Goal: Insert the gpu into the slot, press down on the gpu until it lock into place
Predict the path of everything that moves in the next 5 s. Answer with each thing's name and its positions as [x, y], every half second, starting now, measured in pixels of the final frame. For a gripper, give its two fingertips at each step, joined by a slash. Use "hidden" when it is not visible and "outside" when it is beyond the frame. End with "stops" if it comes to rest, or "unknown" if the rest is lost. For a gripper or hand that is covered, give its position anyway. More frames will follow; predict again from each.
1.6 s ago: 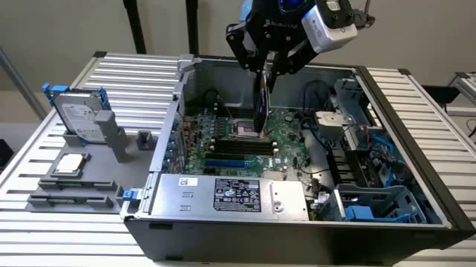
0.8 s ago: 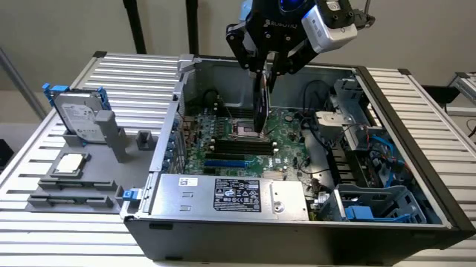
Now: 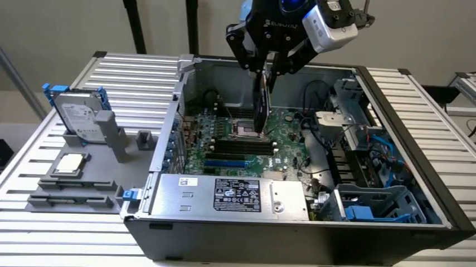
gripper: [266, 86]/[257, 86] [266, 86]/[256, 87] [265, 87]/[256, 87] [265, 87]/[256, 88] [265, 88]/[256, 90] [266, 89]/[257, 92] [266, 90]/[258, 93] [267, 91]/[259, 94] [267, 92]/[261, 96] stops

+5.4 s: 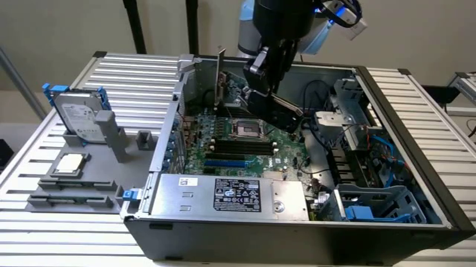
graphics card with black heatsink: [258, 102] [257, 104] [256, 106] [255, 109] [255, 112] [253, 114] [248, 118] [242, 121] [238, 124] [235, 127] [233, 130]
gripper: [268, 94]/[263, 99] [268, 95]/[264, 101] [267, 97]/[264, 102] [266, 99]/[264, 105] [265, 101]/[264, 107] [264, 104]/[263, 110] [259, 107]/[258, 114] [252, 111]/[252, 117] [250, 114]/[249, 120] [248, 117]/[247, 123] [246, 120]/[245, 127]

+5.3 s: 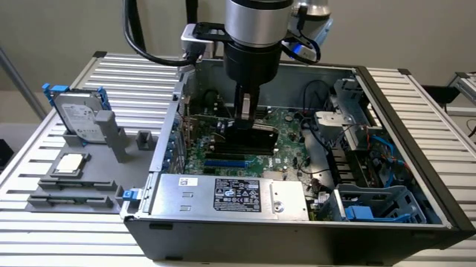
graphics card with black heatsink: [231, 131] [229, 134] [227, 137] [226, 139] [225, 141] [224, 143] [223, 145] stops
gripper: [245, 122]/[244, 129] [242, 125]/[242, 132] [241, 128]/[241, 135] [240, 131]/[240, 137] [239, 133]/[238, 140] [238, 135]/[238, 141] [237, 137]/[237, 143] stops

